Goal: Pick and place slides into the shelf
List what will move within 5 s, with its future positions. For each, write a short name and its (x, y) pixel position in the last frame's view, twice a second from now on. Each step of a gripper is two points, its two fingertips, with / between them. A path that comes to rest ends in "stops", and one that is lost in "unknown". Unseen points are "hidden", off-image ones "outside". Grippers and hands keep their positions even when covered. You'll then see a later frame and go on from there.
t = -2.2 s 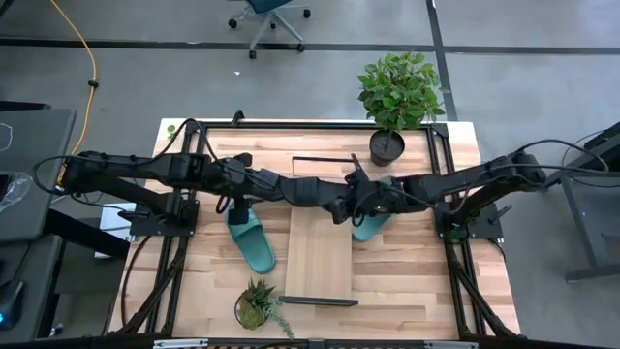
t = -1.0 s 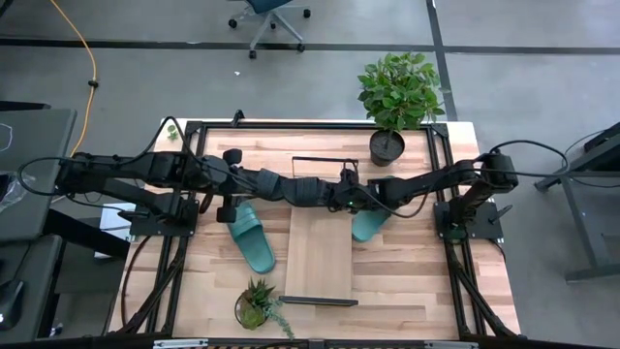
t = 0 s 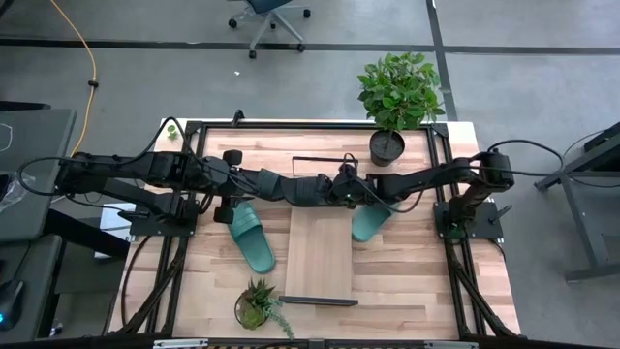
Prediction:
black slide sandal: (321, 192) (321, 194) (321, 196) (321, 203) (321, 211) (321, 215) stops
robot's left gripper: (256, 185)/(254, 197) (254, 186)/(252, 198) (254, 186)/(252, 198) (255, 186)/(253, 197) (255, 186)/(253, 198) (254, 186)/(252, 198) (255, 186)/(252, 198) (255, 186)/(252, 198) (252, 186)/(250, 198) (251, 187)/(250, 198) (243, 189)/(243, 200)
robot's right gripper: (314, 190)/(317, 192) (308, 192)/(312, 195) (309, 195)/(309, 196) (308, 206)/(308, 206) (310, 214)/(310, 214) (309, 217)/(309, 217) (309, 217)/(314, 219) (311, 215)/(318, 218) (314, 215)/(322, 218) (318, 212)/(326, 214) (326, 206)/(334, 208)

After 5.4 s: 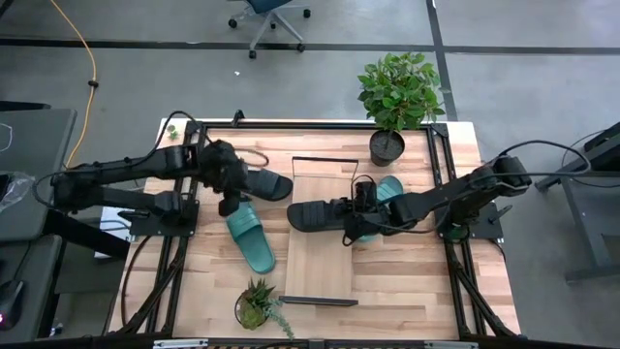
robot's left gripper: (251, 190)/(251, 199) (253, 183)/(255, 187) (251, 178)/(255, 181) (255, 180)/(259, 182) (261, 177)/(265, 180) (264, 178)/(266, 179) (266, 175)/(266, 175) (256, 172)/(256, 172) (249, 180)/(249, 180) (243, 208)/(243, 208) (254, 210)/(254, 210)
robot's right gripper: (332, 201)/(340, 201) (330, 204)/(339, 203) (326, 205)/(334, 203) (325, 206)/(333, 204) (325, 205)/(333, 203) (327, 205)/(335, 203) (328, 205)/(336, 203) (328, 207)/(336, 204) (319, 207)/(326, 203) (316, 180)/(322, 177) (313, 175)/(317, 170)

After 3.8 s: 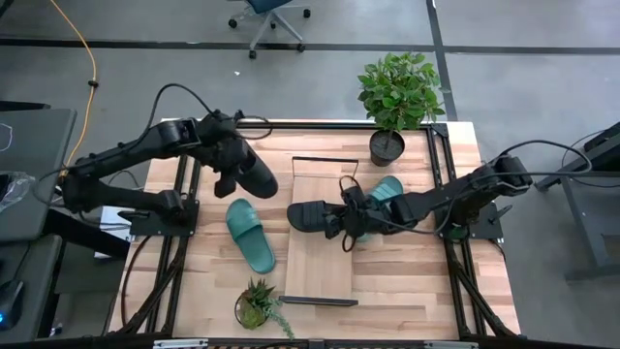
black slide sandal: (251, 170) (257, 179) (264, 188) (270, 195) (277, 199) (283, 202) (286, 204) (290, 206) stops
robot's left gripper: (250, 176)/(250, 176) (244, 198)/(244, 198) (250, 211)/(250, 211) (262, 216)/(262, 216) (266, 215)/(266, 215) (267, 215)/(267, 215) (270, 216)/(270, 216) (272, 217)/(272, 217) stops
robot's right gripper: (321, 213)/(329, 209) (321, 188)/(328, 184) (314, 176)/(319, 173) (312, 177)/(315, 171) (310, 177)/(314, 172) (306, 183)/(310, 178) (304, 184)/(309, 179) (301, 187)/(305, 183) stops

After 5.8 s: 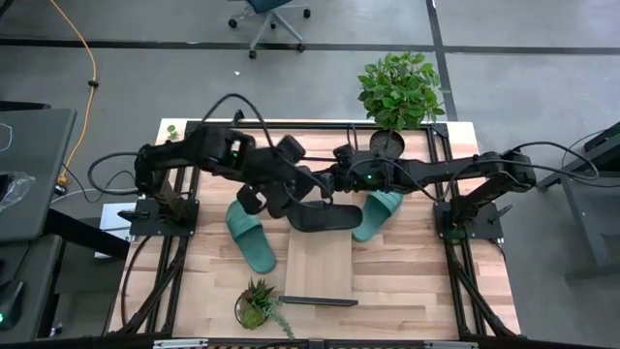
black slide sandal: (293, 192) (305, 181) (320, 171) (321, 177) (322, 183) (319, 185) stops
robot's left gripper: (292, 178)/(288, 182) (286, 169)/(283, 174) (286, 169)/(283, 174) (286, 170)/(283, 174) (286, 173)/(283, 178) (280, 169)/(277, 174) (263, 157)/(261, 163) (254, 153)/(252, 160) stops
robot's right gripper: (306, 177)/(308, 176) (314, 173)/(316, 172) (359, 164)/(361, 163) (359, 184)/(360, 185) (351, 181)/(352, 182) (344, 182)/(346, 183) (346, 182)/(348, 183) (350, 186)/(351, 187) (355, 191)/(357, 192) stops

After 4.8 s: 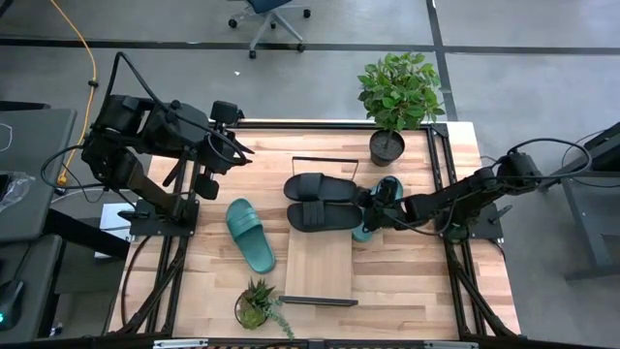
robot's right gripper: (354, 190)/(356, 192) (365, 184)/(367, 185) (369, 218)/(371, 217) (394, 211)/(396, 209) (417, 194)/(419, 193) (413, 197)/(417, 196) (411, 189)/(416, 188) (404, 183)/(409, 182) (396, 180)/(401, 179) (392, 180)/(397, 179) (391, 184)/(396, 183)

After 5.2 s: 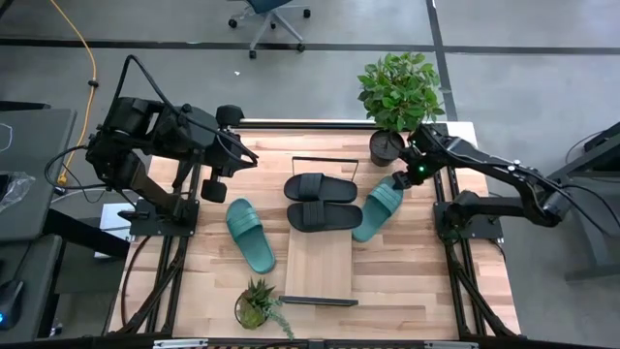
teal slide sandal: (378, 208) (377, 209) (376, 210) (376, 211) (375, 212) (379, 213) (387, 213) (394, 212) (402, 210) (409, 206) (416, 204)
robot's right gripper: (392, 188)/(397, 186) (390, 192)/(395, 190) (387, 197)/(391, 195) (385, 199)/(389, 198) (388, 201)/(388, 201) (393, 200)/(393, 200) (404, 202)/(404, 202) (414, 208)/(414, 208) (418, 202)/(418, 202) (426, 200)/(426, 200) (444, 192)/(444, 192)

